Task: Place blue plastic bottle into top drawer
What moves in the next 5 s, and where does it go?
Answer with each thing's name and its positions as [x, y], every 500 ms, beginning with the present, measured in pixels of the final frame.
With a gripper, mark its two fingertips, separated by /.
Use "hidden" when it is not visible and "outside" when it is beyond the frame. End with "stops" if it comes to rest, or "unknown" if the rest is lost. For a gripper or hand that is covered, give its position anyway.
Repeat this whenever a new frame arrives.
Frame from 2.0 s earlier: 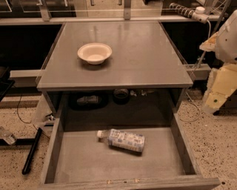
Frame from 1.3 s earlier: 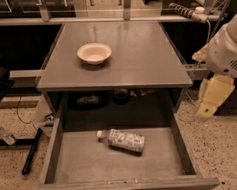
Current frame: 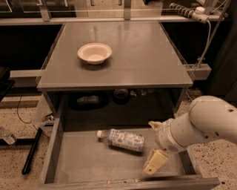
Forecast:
clear plastic bottle with blue and white label: [123, 140] [123, 140] [123, 140] [123, 140] [123, 140] [123, 140] [123, 140] [122, 139] [121, 139] [120, 139] [128, 128]
white robot gripper with yellow fingers: [149, 123]/[146, 173] [149, 117]/[143, 166] [148, 117]/[141, 165] [143, 117]/[135, 164] [137, 118]/[130, 163] [133, 120]/[126, 161] [130, 125]/[125, 160] [128, 128]/[124, 154] [127, 129]/[124, 151] [126, 129]/[123, 150] [134, 117]/[131, 139]

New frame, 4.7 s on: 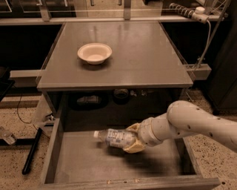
clear plastic bottle with blue and white label: [120, 139] [132, 122] [143, 105] [150, 89] [147, 77] [145, 64] [140, 52] [135, 44] [136, 44] [138, 46] [141, 50]
white robot gripper with yellow fingers: [126, 129]/[123, 149] [139, 112]/[136, 133] [151, 94]/[148, 117] [159, 78]/[155, 102] [156, 66]/[152, 90] [152, 54]/[149, 77] [148, 42]/[144, 65] [143, 34]/[138, 55] [144, 35]/[138, 53] [147, 37]/[140, 53] [149, 43]/[142, 57]

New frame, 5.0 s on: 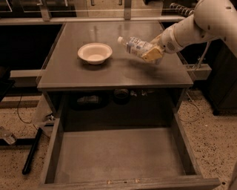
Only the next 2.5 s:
clear plastic bottle with blue and white label: [141, 50] [141, 54] [140, 57] stops
white robot gripper with yellow fingers: [149, 43]/[142, 57] [148, 47]/[141, 60] [148, 50]/[141, 63] [148, 50]/[141, 63] [147, 50]/[140, 64] [147, 50]/[140, 65]

